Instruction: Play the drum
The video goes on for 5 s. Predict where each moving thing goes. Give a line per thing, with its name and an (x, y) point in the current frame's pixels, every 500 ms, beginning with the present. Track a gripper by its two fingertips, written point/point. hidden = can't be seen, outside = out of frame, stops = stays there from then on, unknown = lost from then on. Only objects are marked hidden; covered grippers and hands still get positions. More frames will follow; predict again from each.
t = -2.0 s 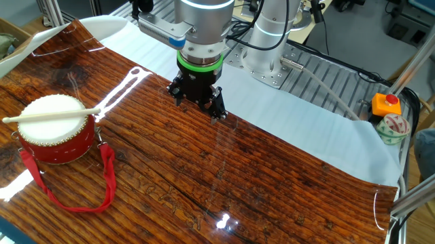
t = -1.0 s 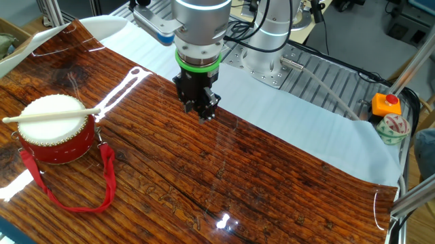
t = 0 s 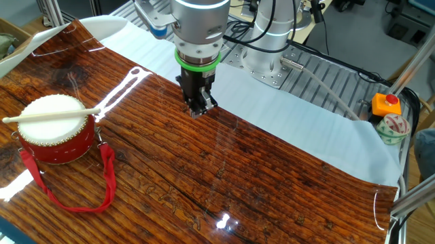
gripper: (196, 115)/(196, 115) (186, 114)/(186, 114) (158, 112)/(158, 112) (133, 103)/(133, 103) (121, 100)/(121, 100) (112, 102)/(112, 102) (113, 104)/(113, 104) stops

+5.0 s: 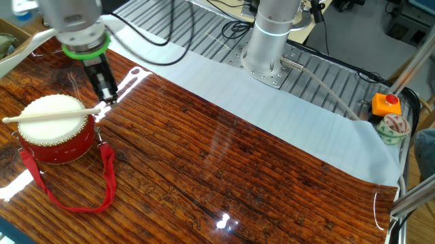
gripper: (117, 105)/(117, 105) (112, 109)/(112, 109) (106, 113)/(106, 113) (106, 113)/(105, 111) (105, 115)/(104, 110) (105, 115)/(104, 110) (105, 115)/(104, 110) (105, 115)/(104, 110) (86, 117)/(84, 111) (79, 118)/(77, 112) (81, 117)/(79, 111)

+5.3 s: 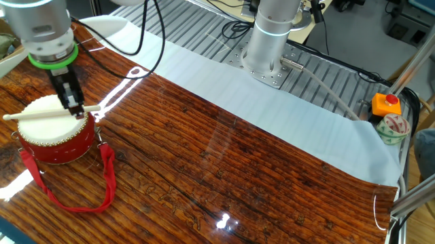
gripper: (81, 117)/(79, 111) (82, 116)/(80, 110) (83, 115)/(81, 109) (85, 107)/(83, 102) (85, 108)/(84, 102) (85, 111)/(84, 106) (89, 114)/(88, 109) (88, 115)/(87, 109) (78, 113)/(77, 101) (80, 111)/(79, 100) (76, 113)/(77, 101)

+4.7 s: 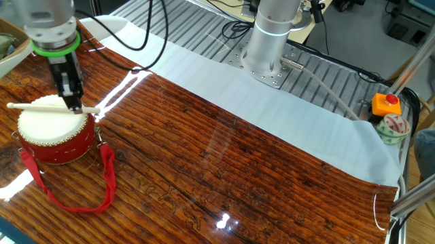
gripper: (78, 112)/(78, 101) (79, 112)/(81, 101) (85, 112)/(87, 101) (89, 111)/(90, 100) (91, 111)/(92, 100) (94, 109)/(94, 98) (92, 111)/(93, 99) (91, 111)/(92, 100) (93, 106)/(94, 94) (95, 103)/(96, 92) (94, 107)/(95, 96)

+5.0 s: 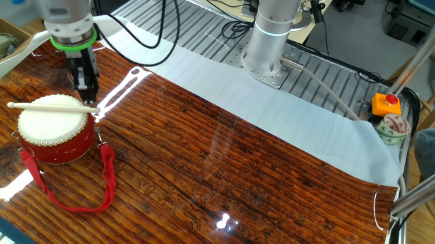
wooden drumstick: (54, 108) (54, 108) (54, 108) (54, 108) (54, 108) (55, 106) (55, 104) (62, 96) (67, 88) (69, 86) (70, 85)
gripper: (94, 108)/(95, 97) (96, 111)/(96, 100) (94, 116)/(95, 105) (95, 118)/(96, 107) (95, 116)/(95, 110) (95, 115)/(95, 111) (97, 108)/(98, 105) (114, 90)/(114, 86) (110, 85)/(110, 81) (108, 82)/(108, 79) (112, 81)/(112, 77)

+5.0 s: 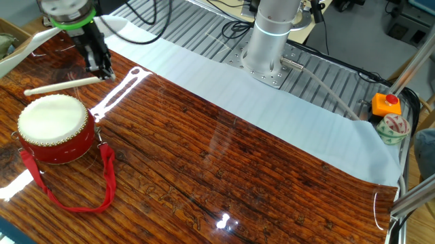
wooden drumstick: (70, 85) (68, 85) (69, 84) (68, 85) (69, 83) (71, 79) (77, 66) (69, 64) (73, 65) (73, 72) (73, 78)
gripper: (112, 81)/(112, 77) (110, 82)/(110, 79) (110, 82)/(110, 78) (110, 82)/(110, 79) (111, 81)/(111, 78) (114, 75)/(114, 72) (120, 63)/(120, 60) (111, 60)/(112, 57) (116, 61)/(116, 58) (114, 66)/(115, 63) (116, 69)/(116, 66)

